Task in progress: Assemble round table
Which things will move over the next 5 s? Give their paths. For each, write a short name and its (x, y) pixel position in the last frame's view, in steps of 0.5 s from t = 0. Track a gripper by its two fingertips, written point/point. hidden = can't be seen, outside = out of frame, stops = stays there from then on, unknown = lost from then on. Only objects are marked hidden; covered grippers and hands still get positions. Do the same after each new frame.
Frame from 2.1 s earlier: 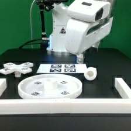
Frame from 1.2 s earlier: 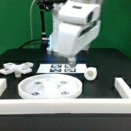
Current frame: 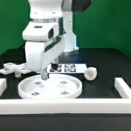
white round tabletop: (50, 87) (50, 87) (50, 87) (50, 87) (50, 87) (62, 89) (75, 90) (82, 90) (85, 90) (86, 90) (86, 90)
gripper: (46, 79)/(54, 70) (47, 82)/(54, 74) (46, 87)/(54, 79) (47, 90)/(53, 82) (48, 89)/(52, 83) (57, 89)/(62, 83) (71, 91)/(75, 85) (84, 92)/(88, 86) (84, 92)/(88, 86) (82, 85)/(88, 76) (79, 69)/(89, 63)

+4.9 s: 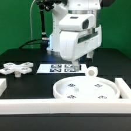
gripper: (79, 71)/(88, 64) (78, 69)/(89, 63) (73, 69)/(91, 65) (74, 69)/(94, 67) (77, 69)/(95, 70) (77, 69)/(97, 69) (77, 69)/(96, 69) (80, 69)/(99, 69) (81, 71)/(99, 71) (82, 74)/(100, 74) (85, 74)/(97, 74)

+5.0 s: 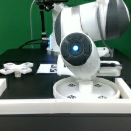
white round tabletop: (86, 90) (83, 90) stops
white cylindrical table leg: hidden hidden (90, 68) (89, 65) (88, 61) (88, 57) (86, 57) (82, 60) (82, 63) (83, 66) (83, 67)
gripper: (85, 74)/(97, 74) (83, 65)/(95, 64) (84, 63)/(97, 62) (82, 63)/(96, 60) (80, 66)/(94, 63) (81, 55)/(95, 52) (78, 53)/(93, 50) (74, 53)/(89, 52) (74, 57)/(89, 55) (76, 61)/(90, 59) (75, 61)/(90, 60)

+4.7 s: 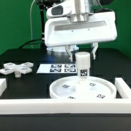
white cylindrical table leg: (83, 67) (83, 67) (82, 67) (83, 70) (84, 72) stops
gripper: (76, 61)/(90, 60) (75, 61)/(90, 60) (75, 61)/(89, 60) (75, 65)/(89, 63) (76, 67)/(90, 66) (74, 68)/(92, 66) (72, 62)/(95, 60) (72, 62)/(95, 60) (76, 63)/(98, 59) (76, 65)/(97, 62) (74, 67)/(94, 63)

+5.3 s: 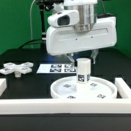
white cylindrical table leg: (84, 73) (84, 73) (85, 72) (86, 73) stops
gripper: (76, 66)/(90, 64) (77, 66)/(90, 64) (79, 65)/(92, 65) (81, 65)/(92, 66) (84, 64)/(91, 67) (89, 65)/(88, 68) (90, 64)/(87, 69) (88, 64)/(93, 68) (80, 65)/(97, 66) (78, 66)/(99, 64) (77, 68)/(99, 63)

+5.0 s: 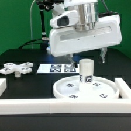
gripper: (77, 68)/(99, 63) (78, 69)/(96, 63) (81, 70)/(91, 64) (87, 70)/(88, 65) (90, 72)/(85, 67) (88, 72)/(86, 68) (83, 72)/(87, 68) (82, 72)/(90, 68) (80, 72)/(92, 69) (80, 70)/(94, 71) (81, 70)/(93, 71)

